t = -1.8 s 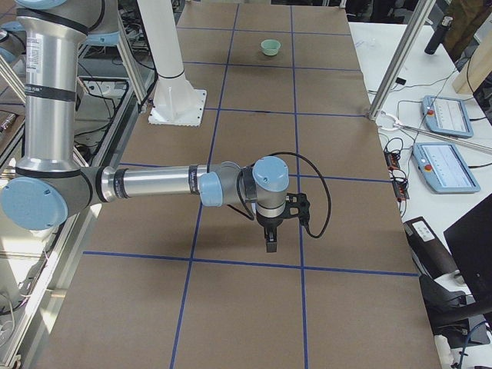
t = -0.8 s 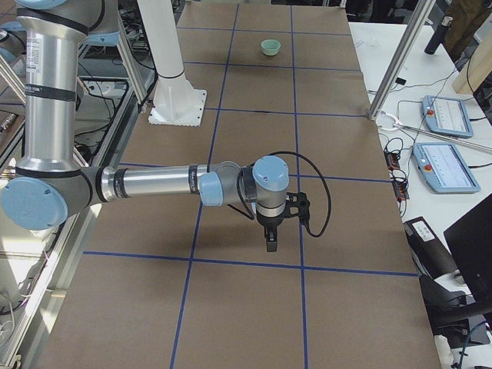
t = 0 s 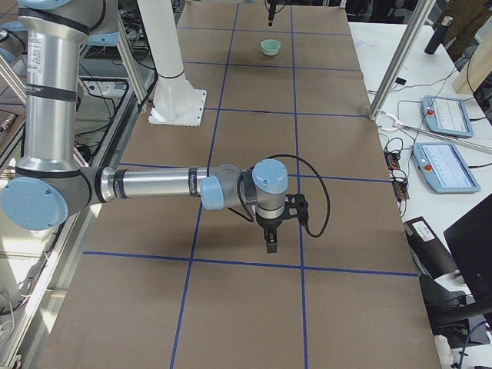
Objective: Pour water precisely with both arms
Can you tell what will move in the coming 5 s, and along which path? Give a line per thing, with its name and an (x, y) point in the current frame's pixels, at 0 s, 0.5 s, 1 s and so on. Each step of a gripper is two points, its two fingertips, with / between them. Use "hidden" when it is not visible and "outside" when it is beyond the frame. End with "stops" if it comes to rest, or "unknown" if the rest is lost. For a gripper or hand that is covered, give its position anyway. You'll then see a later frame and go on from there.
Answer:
pale green bowl: (271, 47) (271, 47) (271, 47) (271, 47) (272, 50) (276, 57) (278, 66) (273, 81) (268, 96) (264, 108) (264, 108)
robot's left gripper: (272, 20)/(270, 27) (274, 33)/(272, 40) (272, 38)/(270, 44) (270, 40)/(269, 46) (269, 44)/(269, 45) (274, 46)/(274, 46) (275, 67)/(275, 67) (266, 94)/(266, 94) (263, 99)/(263, 99) (263, 101)/(263, 103) (268, 90)/(269, 97)
robot's right gripper: (267, 223)/(271, 249) (266, 222)/(270, 247) (266, 221)/(270, 246) (266, 221)/(270, 246) (266, 221)/(270, 245) (267, 220)/(271, 244) (268, 217)/(272, 241) (267, 214)/(271, 239) (265, 213)/(271, 237) (266, 212)/(272, 236) (266, 208)/(272, 232)

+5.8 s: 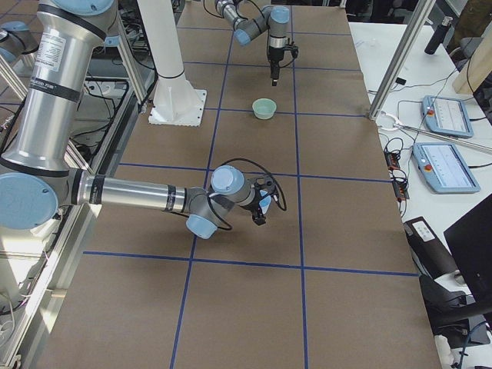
light blue cup: (261, 202) (261, 202) (261, 202) (261, 202) (261, 202) (261, 202) (261, 202) (261, 202) (262, 200) (265, 195) (269, 182)
robot's left gripper: (272, 79)/(274, 87) (274, 78)/(276, 85) (283, 70)/(285, 78) (286, 68)/(288, 75) (287, 66)/(289, 74) (288, 65)/(291, 72) (289, 64)/(291, 72) (289, 64)/(292, 71) (289, 63)/(293, 70) (290, 62)/(293, 69) (292, 59)/(295, 66)
robot's right gripper: (256, 196)/(264, 218) (241, 195)/(251, 216) (241, 199)/(254, 218) (242, 204)/(255, 222) (244, 200)/(257, 216) (247, 199)/(260, 215) (251, 197)/(264, 213) (255, 195)/(267, 210) (256, 196)/(268, 210) (259, 193)/(270, 204) (268, 178)/(278, 189)

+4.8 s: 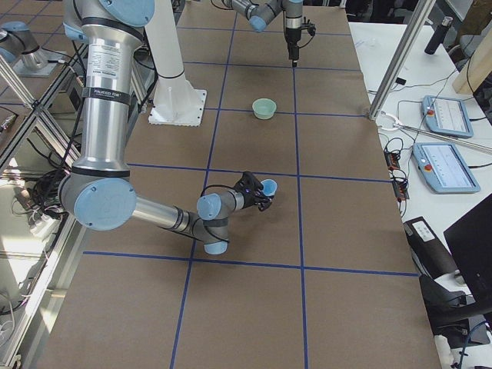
light blue cup: (267, 191) (272, 166) (277, 140) (274, 124) (265, 117) (256, 109) (255, 110) (255, 111) (256, 110) (259, 109) (260, 107)
robot's left gripper: (291, 61)/(294, 68) (292, 54)/(294, 61) (295, 50)/(296, 57) (299, 46)/(299, 54) stops
robot's right gripper: (264, 185)/(274, 196) (276, 163)/(286, 174) (282, 137)/(291, 146) (264, 113)/(271, 120) (257, 106)/(263, 111) (254, 106)/(261, 108) (252, 110)/(260, 111) (252, 111)/(260, 110) (253, 112)/(262, 110) (256, 110)/(265, 108) (257, 109)/(266, 106)

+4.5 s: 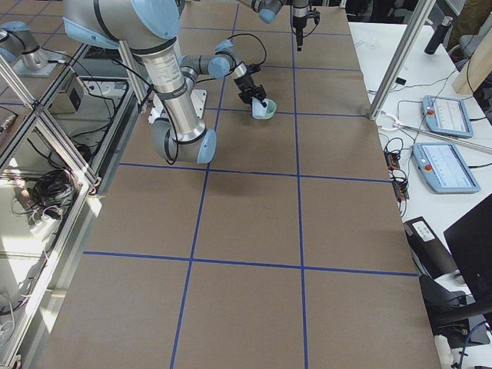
light blue cup: (259, 108) (260, 107) (261, 106) (261, 106) (259, 107) (259, 118) (260, 150) (261, 182) (260, 194) (259, 202) (257, 209)
robot's right gripper: (256, 110)/(265, 108) (257, 109)/(266, 106) (257, 109)/(267, 106) (259, 105)/(269, 103) (258, 104)/(267, 104) (256, 109)/(264, 114) (256, 140)/(264, 149) (257, 177)/(265, 189) (255, 195)/(262, 208) (254, 201)/(261, 215) (254, 204)/(262, 216)

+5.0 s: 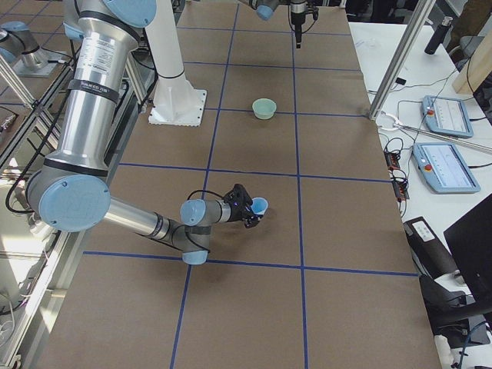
pale green bowl: (264, 108) (264, 108) (264, 108) (264, 108) (264, 108) (264, 108) (264, 108) (264, 108) (264, 108) (264, 108) (269, 99)
robot's left gripper: (297, 41)/(298, 49) (297, 41)/(298, 49) (297, 41)/(298, 49) (297, 40)/(297, 48) (296, 39)/(297, 47) (294, 43)/(295, 51) (277, 66)/(278, 74) (265, 86)/(265, 95) (264, 95)/(264, 103) (264, 100)/(263, 105) (264, 101)/(264, 101)
robot's right gripper: (254, 204)/(262, 216) (253, 204)/(262, 217) (249, 204)/(260, 221) (240, 204)/(252, 222) (233, 210)/(246, 229) (275, 202)/(287, 223) (304, 189)/(314, 211) (310, 184)/(318, 206) (307, 180)/(318, 200) stops

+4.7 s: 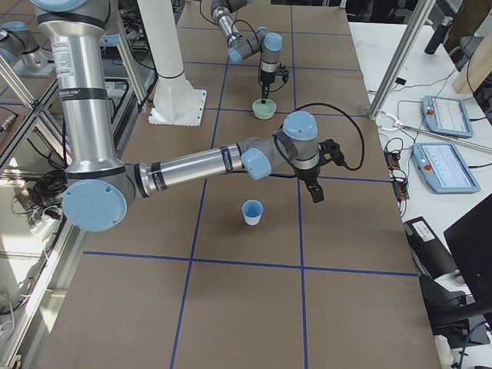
pale green bowl: (264, 108) (272, 94) (276, 78) (274, 63) (272, 47) stops
robot's left gripper: (263, 102)/(263, 104) (267, 94)/(267, 95) (277, 71)/(277, 71) (277, 50)/(277, 50) (274, 39)/(274, 39) (271, 37)/(271, 38) (271, 38)/(271, 39) (276, 30)/(273, 36) (288, 6)/(285, 12) outside/(287, 1) outside
robot's right gripper: (305, 180)/(317, 200) (305, 181)/(316, 201) (305, 182)/(314, 204) (297, 192)/(307, 214) (289, 199)/(300, 221) (288, 199)/(299, 221) (288, 198)/(299, 220) (286, 201)/(296, 224) (279, 209)/(287, 233) (277, 212)/(284, 236) (277, 213)/(284, 238)

